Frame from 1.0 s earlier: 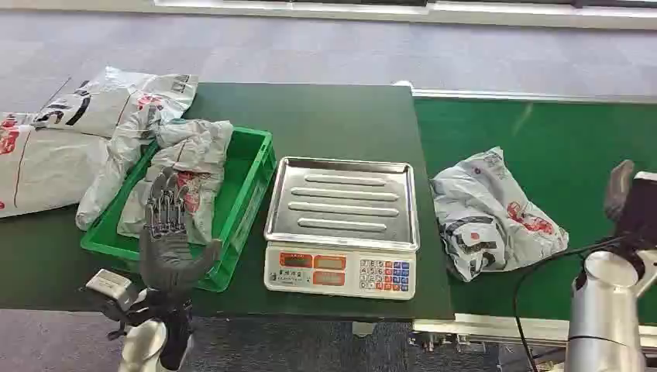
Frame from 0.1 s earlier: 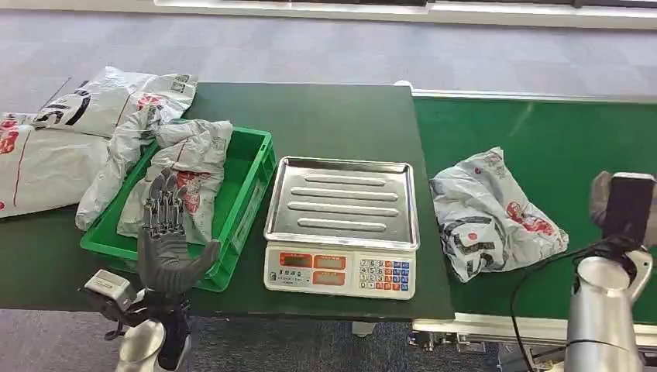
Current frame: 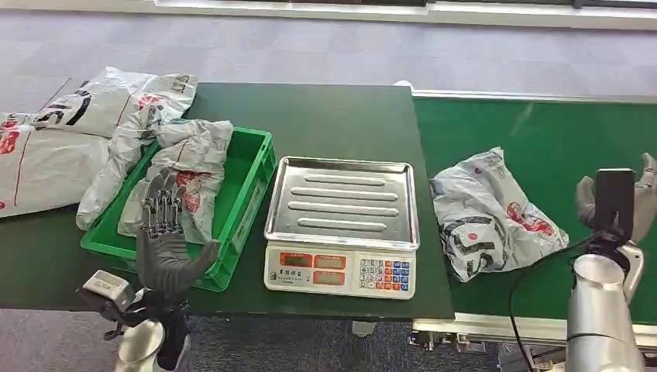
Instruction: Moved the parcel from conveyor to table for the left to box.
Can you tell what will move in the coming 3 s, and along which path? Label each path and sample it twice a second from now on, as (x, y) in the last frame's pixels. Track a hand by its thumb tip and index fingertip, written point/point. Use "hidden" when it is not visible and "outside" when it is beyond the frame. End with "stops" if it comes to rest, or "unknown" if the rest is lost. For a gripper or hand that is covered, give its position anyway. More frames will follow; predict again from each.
crumpled white plastic parcel: (494, 215) (494, 215) (494, 217) (490, 217) (487, 226) (531, 197) (575, 167)
left robot hand: (215, 244)/(182, 188) (214, 242)/(183, 186) (223, 238)/(196, 179) (226, 239)/(198, 181) (241, 238)/(219, 179) (238, 240)/(214, 181) (235, 241)/(208, 184)
right robot hand: (586, 180)/(647, 156) (543, 195)/(588, 170) (471, 227)/(493, 197) (462, 233)/(478, 202) (465, 244)/(475, 214) (515, 213)/(533, 187) (564, 183)/(590, 160)

